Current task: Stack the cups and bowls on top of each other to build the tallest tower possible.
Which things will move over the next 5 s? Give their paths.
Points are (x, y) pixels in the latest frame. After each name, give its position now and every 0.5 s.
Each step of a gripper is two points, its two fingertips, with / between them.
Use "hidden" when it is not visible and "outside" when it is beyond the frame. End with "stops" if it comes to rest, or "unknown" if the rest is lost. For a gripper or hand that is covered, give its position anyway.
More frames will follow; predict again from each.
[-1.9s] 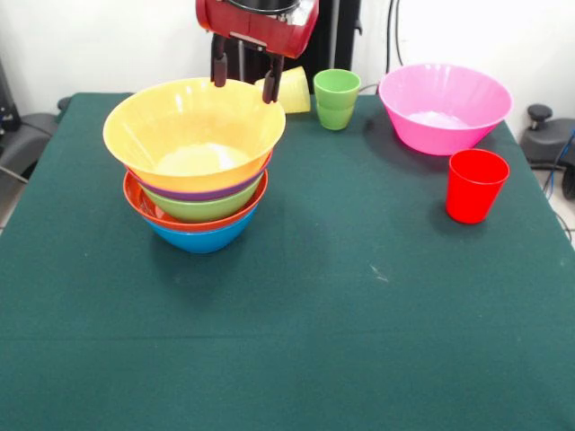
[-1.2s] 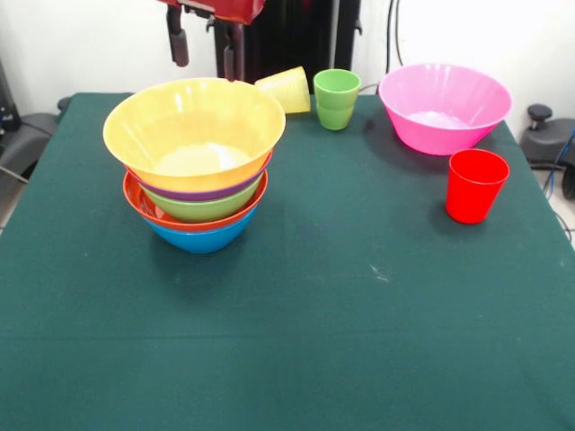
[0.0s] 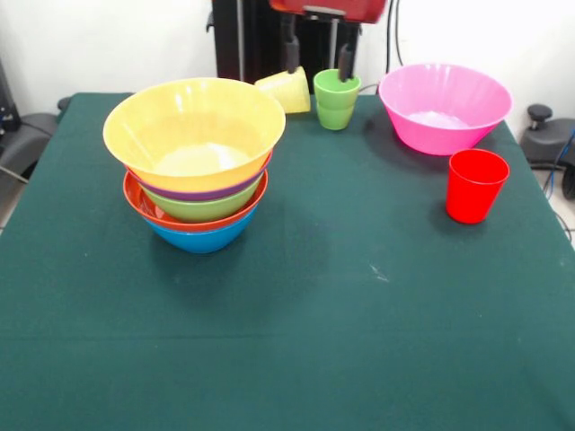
gripper: (333, 80)/(292, 74) (391, 79)/(350, 74) (432, 81)/(391, 77) (440, 78)/(399, 73) (443, 87)/(401, 81) (470, 93)/(429, 86) (475, 100)/(434, 93) (460, 140)/(421, 133) (451, 164)/(413, 158) (447, 172)/(411, 166) (450, 172)/(415, 165)

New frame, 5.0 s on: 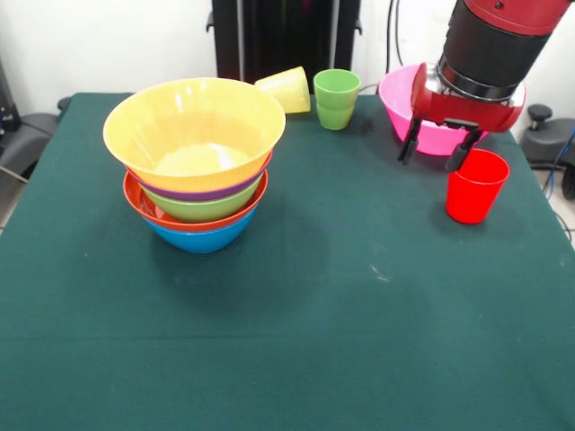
gripper: (450, 172)/(415, 166) (447, 167)/(412, 160) (458, 167)/(423, 160) (492, 162)/(454, 156) (508, 143)/(468, 138) (473, 143)/(434, 137) (440, 167)/(403, 160) (448, 185)/(411, 181) (476, 189)/(440, 186) (484, 189)/(447, 187) (482, 182)/(445, 180)

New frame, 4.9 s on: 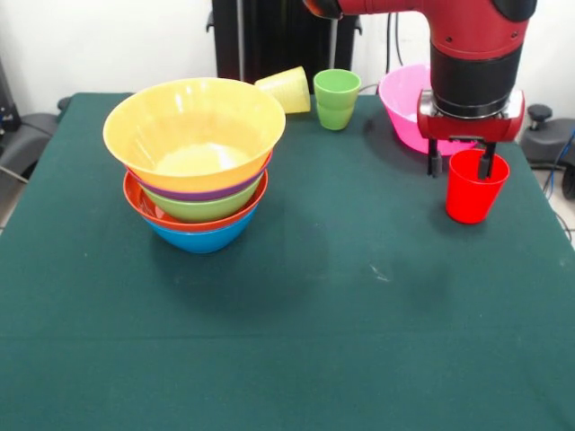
gripper: (482, 183)/(446, 181) (482, 151)/(447, 149) (482, 157)/(446, 155) (476, 185)/(441, 183) (458, 203)/(425, 201) (433, 214)/(404, 212) (432, 188)/(401, 186) (459, 163)/(422, 162) (477, 134)/(441, 134) (490, 126)/(456, 126) (483, 163)/(450, 163)

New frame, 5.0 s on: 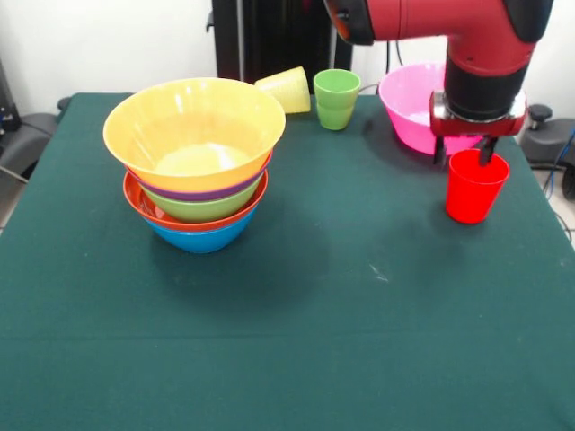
red cup: (475, 185) (475, 185) (469, 176) (469, 179) (464, 179) (464, 179) (469, 181) (467, 181) (440, 157) (418, 89) (378, 15)
gripper: (486, 158)/(452, 158) (469, 177)/(438, 177) (460, 179)/(430, 179) (457, 183)/(428, 183) (453, 195)/(424, 195) (451, 198)/(422, 197) (453, 195)/(453, 195) (449, 197)/(449, 197) (421, 185)/(421, 185) (397, 135)/(397, 135) (364, 29)/(364, 29)

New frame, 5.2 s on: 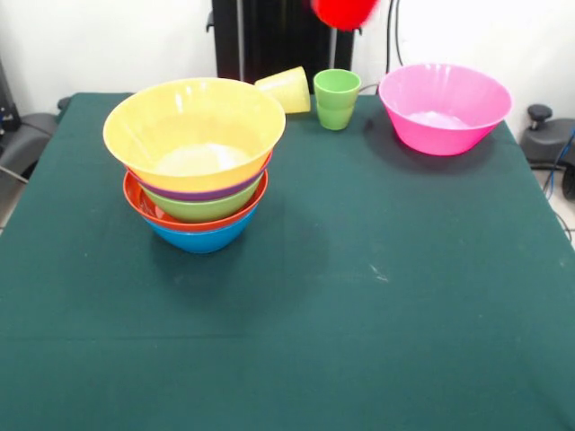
red cup: (350, 0) hidden (137, 0) (180, 5) (193, 6) (175, 31) (172, 52) (189, 77) (205, 104) (220, 114) (222, 115)
gripper: outside outside outside (151, 13)/(151, 13) (170, 18)/(170, 18) (155, 45)/(155, 45) (149, 73)/(149, 73) (168, 93)/(168, 93) (189, 124)/(189, 124) (203, 131)/(203, 131) (204, 132)/(204, 132)

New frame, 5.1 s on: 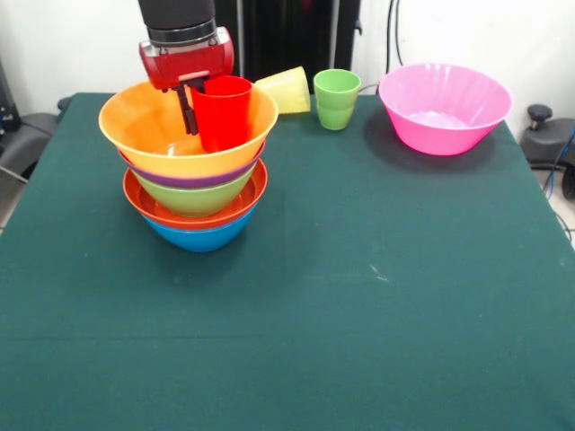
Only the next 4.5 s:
gripper: (204, 132)/(204, 132) (207, 133)/(207, 133) (237, 131)/(206, 139) (236, 123)/(206, 131) (205, 50)/(168, 57) outside outside outside outside (355, 66)/(320, 73)

